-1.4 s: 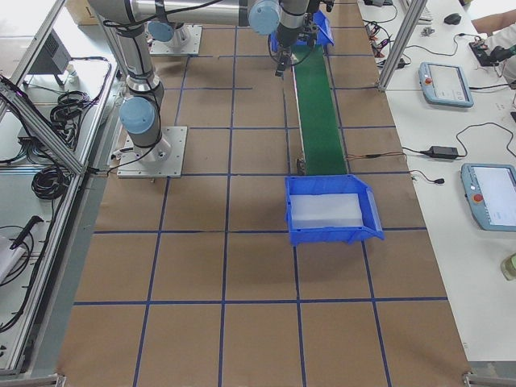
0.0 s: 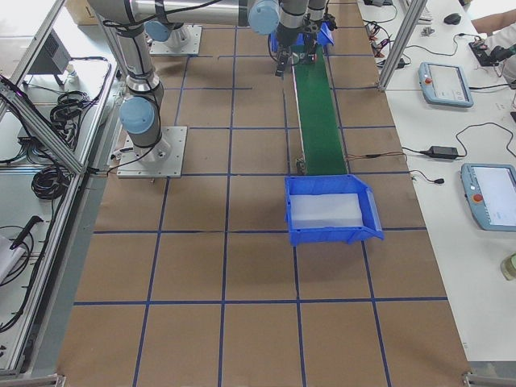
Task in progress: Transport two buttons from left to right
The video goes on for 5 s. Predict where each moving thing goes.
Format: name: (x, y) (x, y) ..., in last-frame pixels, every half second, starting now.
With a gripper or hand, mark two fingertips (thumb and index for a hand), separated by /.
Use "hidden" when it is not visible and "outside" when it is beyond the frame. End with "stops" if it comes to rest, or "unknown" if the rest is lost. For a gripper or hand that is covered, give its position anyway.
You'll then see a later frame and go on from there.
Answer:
red-capped push button: (307, 58) (308, 60) (308, 62) (309, 64) (309, 66) (309, 67) (310, 69) (310, 71) (310, 72) stops
right gripper: (307, 60)/(307, 54) outside outside outside outside outside (306, 34)/(306, 29) (305, 36)/(305, 31) (305, 34)/(305, 29) (306, 26)/(306, 21) (307, 17)/(307, 13)

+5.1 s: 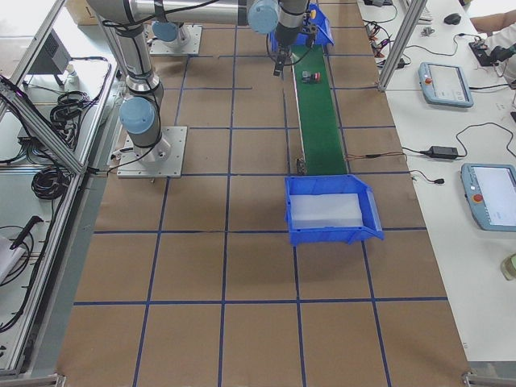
red-capped push button: (311, 77) (311, 78) (312, 80) (312, 82) (312, 84) (313, 87) (313, 89) (313, 91) (314, 93) (315, 95) (315, 97)
yellow-capped push button: (309, 14) (310, 25) (310, 37) (311, 48) (311, 52) (311, 55) (311, 57) (311, 59) (312, 61) hidden hidden
left gripper: (277, 76)/(278, 72) (277, 76)/(278, 72) (277, 76)/(278, 72) (277, 76)/(277, 72) (277, 76)/(277, 72) (277, 76)/(278, 72) (278, 76)/(278, 72) (280, 77)/(281, 73) (284, 77)/(285, 73) (290, 83)/(291, 77) (298, 93)/(299, 87)
right gripper: (307, 16)/(307, 11) (308, 28)/(308, 22) (308, 39)/(308, 34) (309, 50)/(309, 45) outside outside outside outside outside outside outside

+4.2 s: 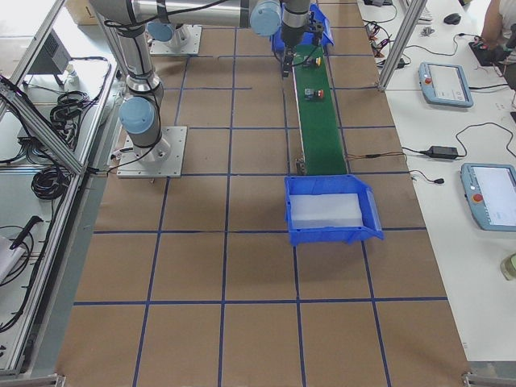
red-capped push button: (314, 94) (315, 96) (315, 98) (315, 100) (316, 102) (316, 104) (317, 105) (319, 104) (321, 104) (322, 124) (323, 149)
left gripper: (285, 77)/(286, 73) (294, 87)/(294, 82) (302, 97)/(302, 91) (310, 107)/(310, 100) (312, 111)/(312, 103) (313, 111)/(313, 104) (314, 110)/(314, 104) (315, 109)/(315, 103) (317, 108)/(317, 103) (318, 129)/(318, 123) (319, 154)/(319, 148)
human hand: outside outside outside (489, 28)/(483, 25) (491, 44)/(484, 42) (485, 40)/(480, 38) (483, 36)/(478, 34) stops

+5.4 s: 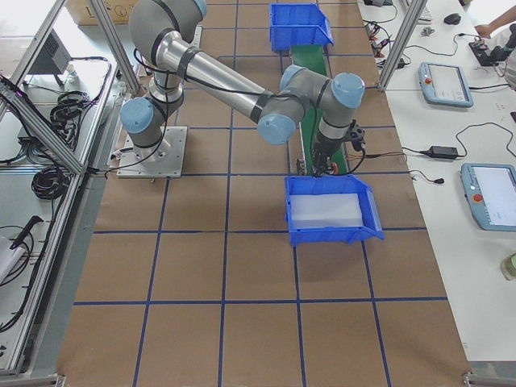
red-capped push button: (324, 167) (331, 190) (330, 199) (327, 206) (325, 213) stops
yellow-capped push button: hidden (316, 84) (316, 86) (317, 88) (317, 90) (317, 92) (317, 94) (318, 97) (318, 99) stops
left gripper: (320, 173)/(320, 166) (327, 197)/(327, 190) (328, 206)/(328, 199) (329, 213)/(329, 205) (330, 220)/(330, 211) (330, 188)/(330, 179) (330, 144)/(330, 136) (328, 109)/(328, 103) (323, 108)/(323, 102) (317, 107)/(317, 100) (316, 106)/(316, 100)

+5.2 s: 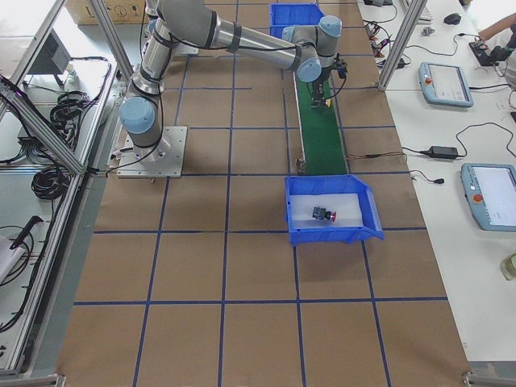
yellow-capped push button: (321, 102) (335, 117) (350, 133) (357, 151) (353, 172) (350, 193) (347, 203) (344, 206) stops
left gripper: (317, 106)/(317, 100) (331, 122)/(331, 116) (345, 139)/(345, 132) (351, 157)/(351, 150) (348, 178)/(348, 171) (345, 199)/(345, 192) (343, 208)/(343, 201) (342, 210)/(342, 203) (335, 186)/(335, 179) (325, 149)/(326, 142) (316, 112)/(317, 105)

